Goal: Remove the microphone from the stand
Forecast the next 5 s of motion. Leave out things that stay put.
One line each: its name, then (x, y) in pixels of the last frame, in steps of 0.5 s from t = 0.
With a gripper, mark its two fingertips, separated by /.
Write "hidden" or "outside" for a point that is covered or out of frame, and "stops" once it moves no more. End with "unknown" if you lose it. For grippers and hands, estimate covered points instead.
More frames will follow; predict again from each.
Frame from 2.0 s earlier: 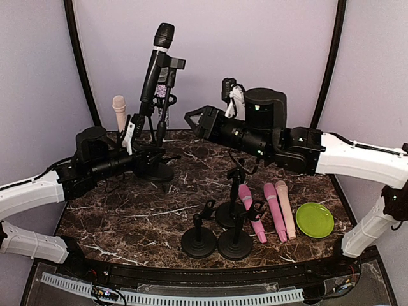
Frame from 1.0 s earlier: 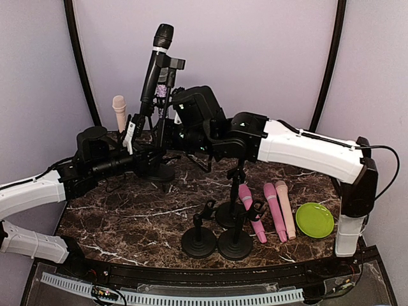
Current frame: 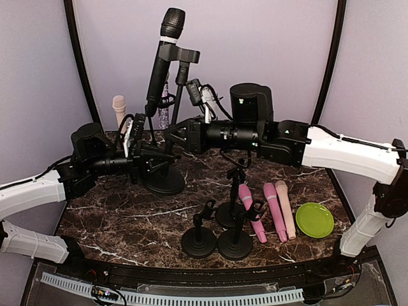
black microphone: (163, 59) (158, 57) (169, 62) (198, 109) (199, 112) (196, 110) (198, 113) (200, 115) (202, 116) (204, 121) (203, 135)
tall black microphone stand: (171, 132) (169, 131) (175, 134) (175, 152) (174, 156) (173, 157) (175, 159) (177, 159) (178, 156) (180, 159) (184, 173)
robot's left gripper: (172, 155)/(173, 158) (171, 155)/(171, 158) (174, 160)/(174, 163) (176, 163)/(176, 166) (177, 162)/(177, 166) (178, 164)/(177, 167) (179, 166)/(178, 170) (179, 166)/(179, 170) (179, 161)/(180, 165) (181, 161)/(182, 165) (191, 179)/(193, 182)
robot's right gripper: (166, 132)/(171, 131) (181, 119)/(194, 115) (207, 77)/(222, 80) (211, 67)/(228, 77) (194, 81)/(212, 88) (185, 88)/(205, 91) (189, 89)/(205, 89) (188, 97)/(195, 95) (199, 97)/(204, 96) (195, 106)/(205, 104) (196, 132)/(208, 127)

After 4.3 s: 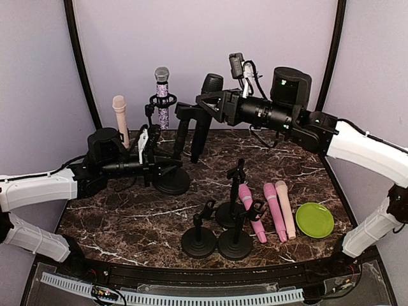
black microphone: (204, 116) (203, 130) (203, 144) (202, 156) (202, 162) (201, 167) stops
tall black microphone stand: (178, 155) (183, 168) (187, 182) (190, 193) stops
robot's left gripper: (180, 159)/(181, 163) (187, 173)/(189, 177) (195, 187)/(197, 190) (183, 198)/(191, 209) (168, 174)/(181, 188) (164, 158)/(176, 173) (170, 161)/(176, 181) (169, 163)/(175, 184) (169, 163)/(175, 184) (173, 166)/(180, 188) (178, 165)/(185, 183)
robot's right gripper: (196, 100)/(205, 98) (196, 125)/(207, 121) (195, 141)/(207, 136) (191, 146)/(202, 140) (191, 153)/(202, 147) (189, 162)/(199, 155) (185, 165)/(202, 155) (183, 151)/(206, 141) (183, 149)/(203, 139) (187, 148)/(199, 142) (187, 148)/(199, 142)

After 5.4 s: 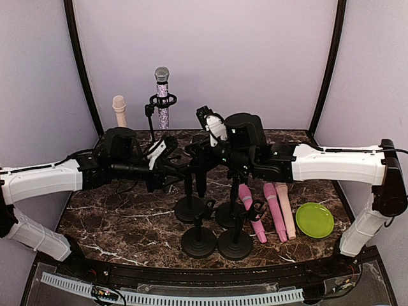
black microphone: (200, 164) (229, 131) (262, 129) (283, 171) (271, 196) (266, 207) (264, 211) stops
robot's left gripper: (181, 171)/(183, 177) (181, 171)/(183, 177) (184, 172)/(186, 178) (188, 170)/(190, 176) (187, 166)/(192, 179) (153, 141)/(167, 159) (117, 149)/(137, 158) (122, 150)/(141, 158) (100, 115)/(119, 116) (99, 106)/(117, 106) (109, 102)/(125, 104)
robot's right gripper: (187, 148)/(199, 142) (198, 129)/(211, 125) (272, 91)/(285, 91) (272, 156)/(283, 155) (257, 179)/(268, 178) (248, 188)/(260, 187) (242, 186)/(257, 186) (241, 165)/(260, 167) (256, 140)/(276, 144) (257, 144)/(276, 148) (255, 146)/(274, 151)

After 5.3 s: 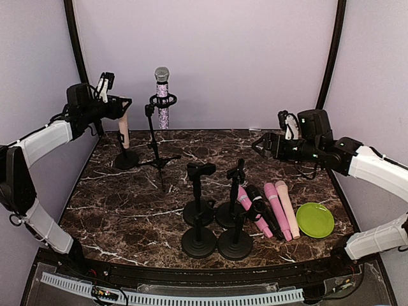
beige microphone: (123, 121) (123, 126) (128, 139) (133, 151) (147, 152) (156, 153) (154, 156) (154, 157) (154, 157) (154, 157) (158, 158)
short black microphone stand: (125, 154) (126, 159) (131, 174) (137, 188) (145, 189) (150, 190) (150, 191) (150, 191) (150, 191) (150, 191) (155, 194)
robot's left gripper: (120, 99)/(130, 101) (117, 101)/(127, 102) (106, 102)/(117, 102) (127, 123)/(140, 122) (149, 124)/(164, 124) (153, 126)/(171, 127) (141, 130)/(162, 133) (122, 129)/(141, 131) (116, 141)/(136, 146) (119, 150)/(139, 159) (119, 150)/(139, 159)
robot's right gripper: (253, 146)/(272, 151) (253, 146)/(272, 151) (258, 140)/(276, 145) (255, 142)/(273, 147) (253, 143)/(270, 148) (252, 144)/(270, 149) (248, 139)/(266, 144) (229, 121)/(249, 125) (171, 132)/(196, 129) (138, 145)/(164, 138) (142, 148)/(155, 144)

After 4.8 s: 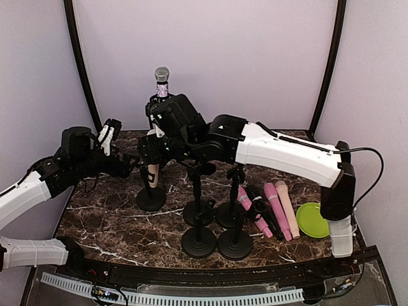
beige microphone: (154, 157) (163, 159) (171, 161) (168, 159) (164, 162) (164, 166) (165, 167) (166, 167) (168, 167) (169, 167) (173, 165)
short black microphone stand: (150, 191) (161, 199) (172, 207) (167, 207) (161, 208) (162, 210) (162, 211) (163, 211) (163, 213) (163, 214) (161, 212)
robot's left gripper: (119, 150)/(139, 159) (120, 150)/(139, 159) (138, 157)/(150, 171) (143, 171)/(151, 188) (145, 181)/(152, 194) (152, 188)/(156, 199) (153, 185)/(159, 198) (153, 185)/(159, 198) (158, 190)/(161, 197) (159, 190)/(161, 195) (159, 187)/(162, 193)
robot's right gripper: (139, 150)/(161, 144) (140, 148)/(154, 143) (159, 146)/(171, 139) (156, 149)/(167, 142) (151, 151)/(161, 143) (152, 157)/(161, 149) (154, 156)/(164, 148) (155, 158)/(164, 150) (154, 158)/(163, 150) (158, 154)/(168, 148) (164, 147)/(178, 144)

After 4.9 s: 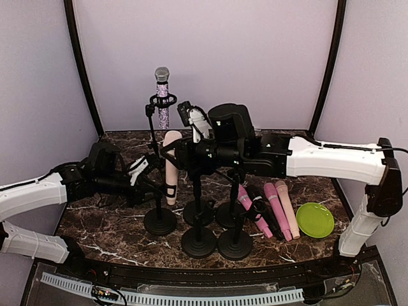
beige microphone: (172, 166) (174, 160) (173, 160) (174, 161) (176, 159) (178, 157) (180, 156) (183, 155) (186, 153) (191, 149) (206, 125)
short black microphone stand: (161, 213) (163, 208) (164, 207) (166, 208) (165, 208) (164, 207) (166, 205) stops
robot's left gripper: (159, 189)/(161, 194) (161, 184)/(163, 189) (161, 184)/(163, 189) (162, 185)/(164, 190) (162, 184)/(164, 190) (162, 182)/(164, 188) (163, 179)/(165, 185) (164, 179)/(166, 185) (165, 177)/(167, 183) (166, 176)/(168, 182) (166, 174)/(169, 180)
robot's right gripper: (163, 150)/(176, 146) (166, 143)/(180, 139) (163, 147)/(175, 140) (162, 149)/(173, 141) (166, 144)/(179, 138) (171, 140)/(184, 136) (172, 139)/(184, 134) (175, 141)/(185, 134) (180, 137)/(191, 131) (188, 131)/(201, 128) (194, 126)/(208, 124)

